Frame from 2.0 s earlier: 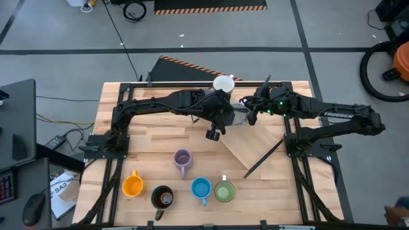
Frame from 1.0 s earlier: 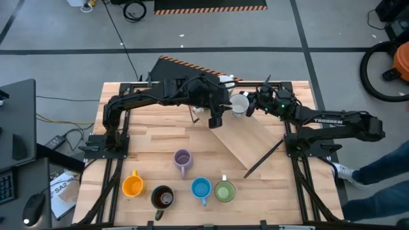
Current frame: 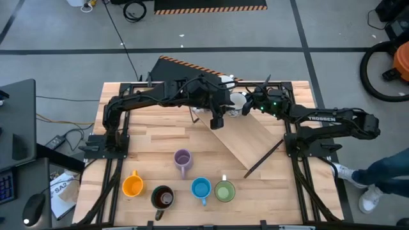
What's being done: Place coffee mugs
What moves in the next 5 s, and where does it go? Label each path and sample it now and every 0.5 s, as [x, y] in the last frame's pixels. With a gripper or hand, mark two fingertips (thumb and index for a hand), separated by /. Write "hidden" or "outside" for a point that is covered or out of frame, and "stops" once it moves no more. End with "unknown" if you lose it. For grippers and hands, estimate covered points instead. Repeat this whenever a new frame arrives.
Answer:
hand on the left: outside outside outside [350, 170]/[351, 180] [361, 179]/[361, 191] outside outside outside outside outside outside
robot's right gripper: [237, 94]/[238, 93] [237, 98]/[239, 96] [239, 99]/[242, 96] [242, 99]/[246, 95] [246, 99]/[250, 95] [252, 94]/[256, 88] [256, 89]/[260, 83] [254, 92]/[257, 86] [255, 93]/[258, 86] [253, 94]/[256, 88] [254, 97]/[256, 91]

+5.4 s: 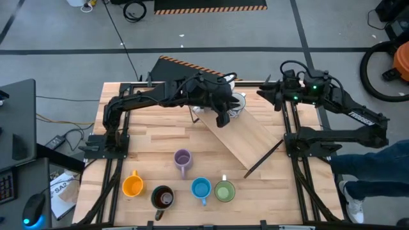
hand on the left: outside outside outside [383, 130]/[389, 134] [377, 135]/[382, 141] [362, 133]/[367, 141] [378, 120]/[382, 127] [391, 116]/[395, 122] [391, 99]/[395, 105] [390, 82]/[394, 88] [387, 72]/[391, 78]
robot's left gripper: [239, 101]/[240, 104] [239, 108]/[240, 111] [222, 150]/[223, 153] [212, 175]/[214, 181] [224, 200]/[225, 206] [222, 195]/[222, 201] [214, 172]/[215, 178] [223, 167]/[224, 170] [202, 154]/[202, 156] [187, 132]/[188, 133] [187, 126]/[187, 127]
robot's right gripper: [256, 92]/[258, 88] [255, 106]/[256, 101] [260, 131]/[258, 123] [253, 139]/[252, 131] [253, 144]/[252, 135] [255, 160]/[251, 151] [253, 180]/[249, 171] [242, 198]/[239, 187] [231, 204]/[227, 195] [229, 209]/[225, 200] [228, 207]/[224, 200]

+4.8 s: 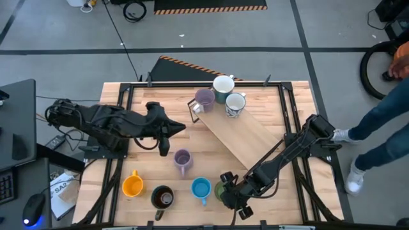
light green mug: [224, 190] [224, 188] [223, 185] [228, 172] [241, 149] [251, 128] [251, 119] [249, 116] stops
hand on the left: [389, 72]/[394, 77] [385, 72]/[388, 79] [386, 73]/[389, 80] [385, 74]/[388, 80] [367, 73]/[370, 79] [358, 74]/[363, 80] [383, 81]/[396, 88] outside [394, 5]/[401, 10] outside outside
robot's left gripper: [186, 126]/[186, 127] [187, 126]/[187, 127] [187, 126]/[187, 127] [188, 121]/[189, 122] [188, 111]/[189, 112] stops
robot's right gripper: [228, 208]/[224, 199] [229, 202]/[227, 197] [228, 196]/[227, 195] [228, 188]/[227, 187] [235, 169]/[235, 167] [252, 136]/[252, 134] [248, 129]/[248, 128] [246, 125]/[246, 124] [245, 124]/[246, 122] [247, 126]/[247, 123] [246, 130]/[247, 123]

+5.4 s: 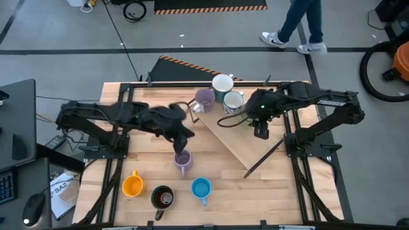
lavender mug: [183, 161] hidden hidden hidden [184, 161] [184, 163] [183, 162] hidden [213, 122] [214, 118] [214, 117]
robot's left gripper: [194, 135]/[195, 136] [195, 159]/[196, 162] [184, 166]/[187, 169] [186, 161]/[189, 164] [184, 164]/[187, 168] [185, 169]/[186, 171] [182, 167]/[182, 168] [198, 148]/[197, 150] [210, 129]/[209, 130] stops
robot's right gripper: [249, 126]/[250, 118] [253, 127]/[254, 119] [253, 138]/[254, 130] [253, 138]/[254, 130] [253, 140]/[254, 131] [253, 142]/[254, 134] [253, 142]/[254, 134] [253, 141]/[254, 132] [254, 140]/[255, 131] [255, 137]/[257, 128] [255, 135]/[256, 126]

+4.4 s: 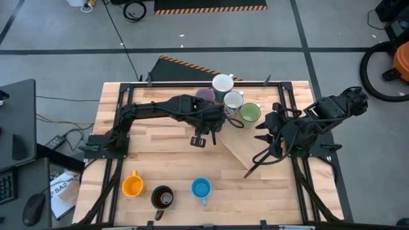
robot's left gripper: [209, 127]/[209, 128] [209, 127]/[209, 128] [210, 122]/[209, 124] [211, 123]/[211, 125] [212, 125]/[212, 127] [214, 124]/[213, 128] [214, 123]/[213, 129] [217, 118]/[216, 124] [218, 117]/[217, 124] [220, 114]/[220, 120] [223, 119]/[224, 125]
robot's right gripper: [255, 137]/[256, 129] [255, 136]/[256, 127] [255, 135]/[256, 126] [254, 135]/[255, 126] [254, 135]/[255, 126] [252, 136]/[254, 128] [253, 137]/[254, 128] [253, 137]/[254, 128] [253, 137]/[254, 128] [256, 134]/[257, 125] [261, 128]/[263, 120]

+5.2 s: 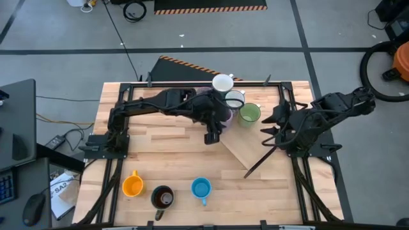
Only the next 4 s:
robot's left gripper: [225, 121]/[226, 127] [227, 126]/[227, 129] [221, 154]/[221, 156] [211, 188]/[211, 191] [207, 197]/[210, 201] [205, 193]/[210, 201] [204, 191]/[207, 197] [205, 194]/[205, 195] [211, 178]/[212, 178]

